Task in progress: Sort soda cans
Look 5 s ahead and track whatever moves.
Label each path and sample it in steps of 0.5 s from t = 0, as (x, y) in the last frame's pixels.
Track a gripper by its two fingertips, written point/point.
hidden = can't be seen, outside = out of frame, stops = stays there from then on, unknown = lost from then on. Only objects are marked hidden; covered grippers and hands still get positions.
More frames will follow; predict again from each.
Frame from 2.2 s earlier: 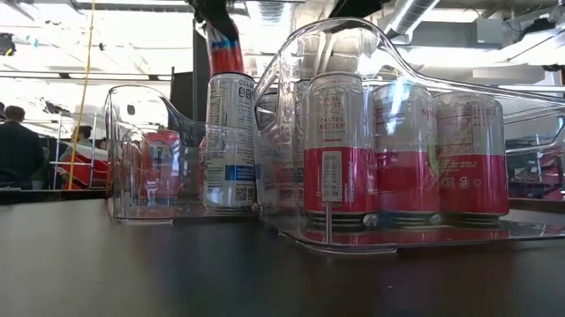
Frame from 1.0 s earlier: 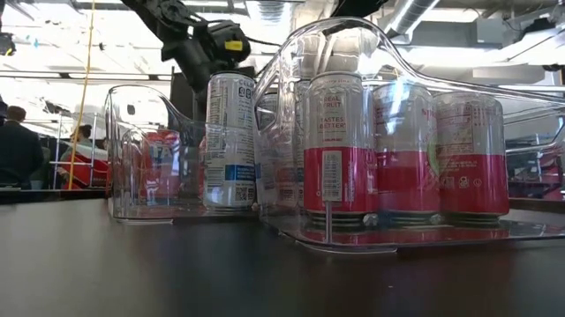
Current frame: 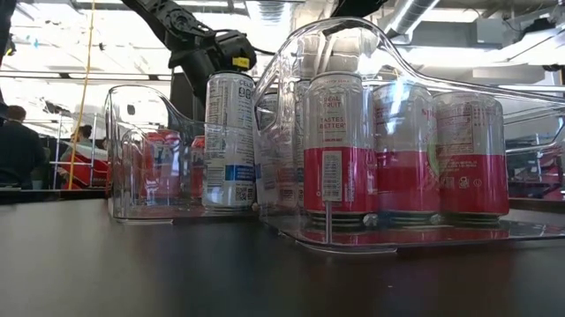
left gripper: (224, 154)/(210, 148) (202, 147)/(191, 141) (181, 139)/(171, 135) (159, 132)/(152, 129) (163, 143)/(153, 140) (167, 154)/(153, 152) (169, 163)/(155, 161) (169, 168)/(157, 166) (169, 172)/(159, 169) (170, 161)/(159, 158) (181, 119)/(169, 115)

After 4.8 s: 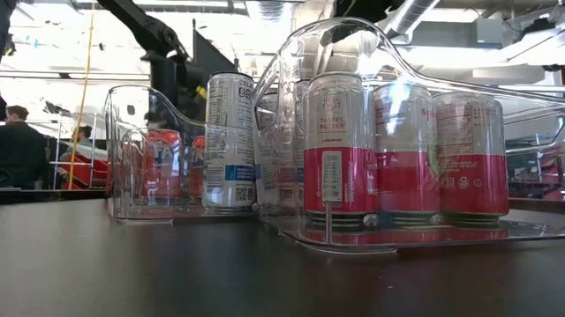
pink and white Spindrift can: (162, 141) (189, 76) (222, 30) (262, 0) (292, 16) (300, 58) (300, 79) (304, 89) (310, 97) (315, 105) (320, 109)
pink and white Spindrift can: (340, 150) (340, 150) (340, 150) (340, 150) (359, 145) (370, 144) (374, 147) (378, 149) (383, 150) (387, 150) (390, 150)
pink and white Spindrift can: (405, 153) (405, 153) (405, 153) (405, 153) (412, 151) (426, 151) (435, 153) (439, 154) (441, 154) stops
pink and white Spindrift can: (471, 157) (471, 157) (471, 157) (471, 157) (486, 153) (506, 149) (516, 148) (519, 148) stops
left gripper: (171, 144)/(160, 141) (197, 80)/(184, 76) (220, 26)/(212, 25) outside (281, 16)/(275, 31) (285, 60)/(271, 72) (289, 82)/(271, 93) (292, 91)/(273, 102) (295, 98)/(274, 110) (299, 106)/(277, 116) (301, 114)/(282, 121)

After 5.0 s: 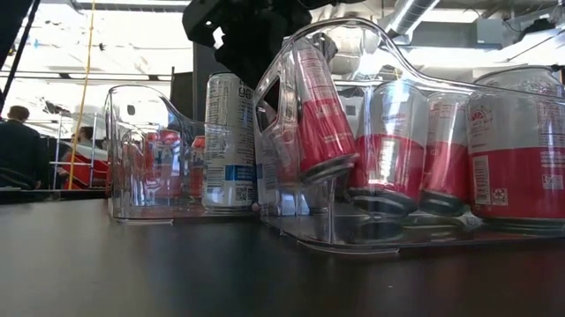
pink and white Spindrift can: (320, 109) (343, 149) stops
pink and white Spindrift can: (390, 150) (406, 154) stops
left gripper: (301, 114)/(282, 121) (307, 131)/(320, 132) (300, 129)/(315, 130) (311, 77)/(298, 86) outside (174, 51)/(151, 48) (153, 115)/(132, 114) (148, 132)/(127, 129) (144, 138)/(124, 134) (141, 146)/(121, 141) (139, 148)/(120, 144)

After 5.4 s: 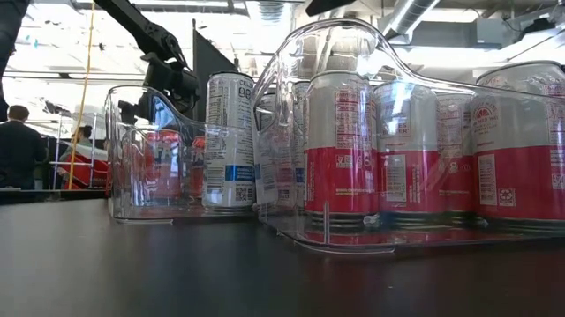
red Coca-Cola can: (121, 168) (121, 168) (121, 168) (121, 168) (117, 168) (114, 168) (115, 168) (113, 168) (105, 168) (109, 167) (121, 164)
left gripper: (138, 150)/(119, 145) (140, 147)/(121, 142) (147, 137)/(127, 133) (140, 153)/(124, 147) (132, 161)/(119, 155) (129, 163)/(116, 157) (129, 164)/(115, 158) (126, 165)/(114, 159) (123, 167)/(111, 160) (125, 166)/(113, 160) (132, 164)/(120, 158)

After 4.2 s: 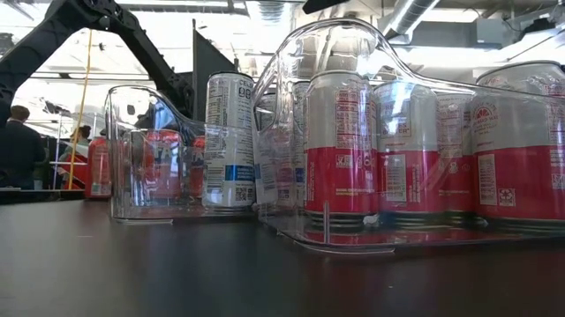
red Coca-Cola can: (102, 168) (113, 166) (125, 163) (136, 154) (138, 130) (135, 105) (140, 81) (150, 58) (153, 48) (149, 43) (148, 41)
left gripper: (122, 167)/(109, 161) (128, 165)/(116, 159) (134, 163)/(122, 158) (141, 153)/(129, 149) (143, 131)/(132, 125) (144, 106)/(135, 100) (149, 80)/(140, 73) (156, 54)/(147, 46) (157, 43)/(149, 36) (155, 37)/(146, 30) (155, 33)/(145, 27)
right gripper: outside outside outside outside outside outside outside (173, 37)/(187, 18) (143, 44)/(167, 24) (138, 69)/(167, 40) (139, 75)/(168, 41)

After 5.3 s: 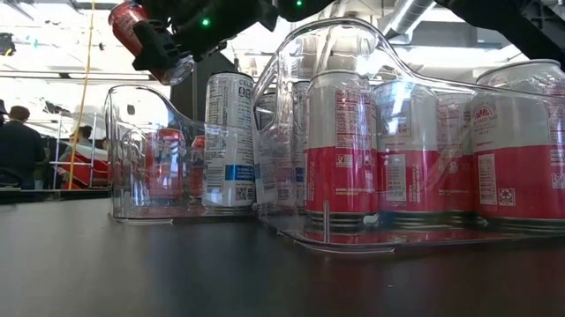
red Coca-Cola can: (152, 43) (153, 46) (154, 49) (154, 52) (165, 43) (169, 38) (167, 37) (164, 39) (162, 41) (162, 39) (171, 53)
left gripper: (156, 33)/(147, 26) (145, 27)/(137, 22) (133, 21)/(127, 17) (122, 16)/(117, 12) (131, 22)/(123, 22) (144, 19)/(136, 35) (152, 17)/(140, 44) (156, 21)/(135, 48) (159, 25)/(131, 51) (166, 27)/(130, 46) (179, 47)/(141, 48)
right gripper: (135, 65)/(166, 37) (137, 69)/(167, 39) (140, 72)/(167, 42) (142, 76)/(168, 44) (153, 65)/(178, 35) (158, 59)/(183, 31) (158, 59)/(183, 31) (158, 61)/(183, 33) (159, 63)/(184, 35) (193, 62)/(210, 35) (250, 41)/(260, 18)

